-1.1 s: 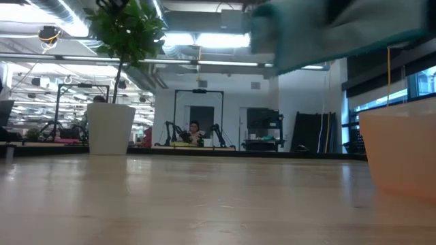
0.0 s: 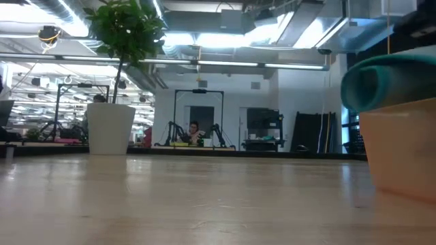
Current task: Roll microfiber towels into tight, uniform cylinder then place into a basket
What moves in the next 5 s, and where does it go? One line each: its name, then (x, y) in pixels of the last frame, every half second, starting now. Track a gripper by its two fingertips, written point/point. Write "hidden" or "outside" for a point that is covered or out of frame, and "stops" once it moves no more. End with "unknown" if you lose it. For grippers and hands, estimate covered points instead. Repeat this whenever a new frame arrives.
rolled teal-edged microfiber towel: (396, 79) (416, 103) (428, 145) (428, 165) (433, 163) (433, 158) (432, 161) (426, 164) stops

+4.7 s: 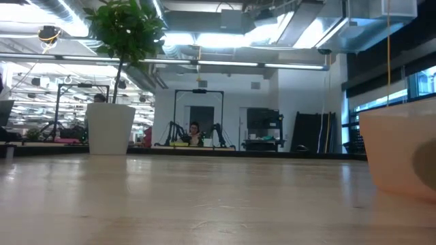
robot's left gripper: outside outside outside outside (106, 20)/(106, 20) (103, 42)/(103, 42) stops
robot's right gripper: outside outside outside (342, 21)/(342, 21) (339, 51)/(339, 51) (337, 53)/(337, 53) (332, 59)/(332, 60) stops

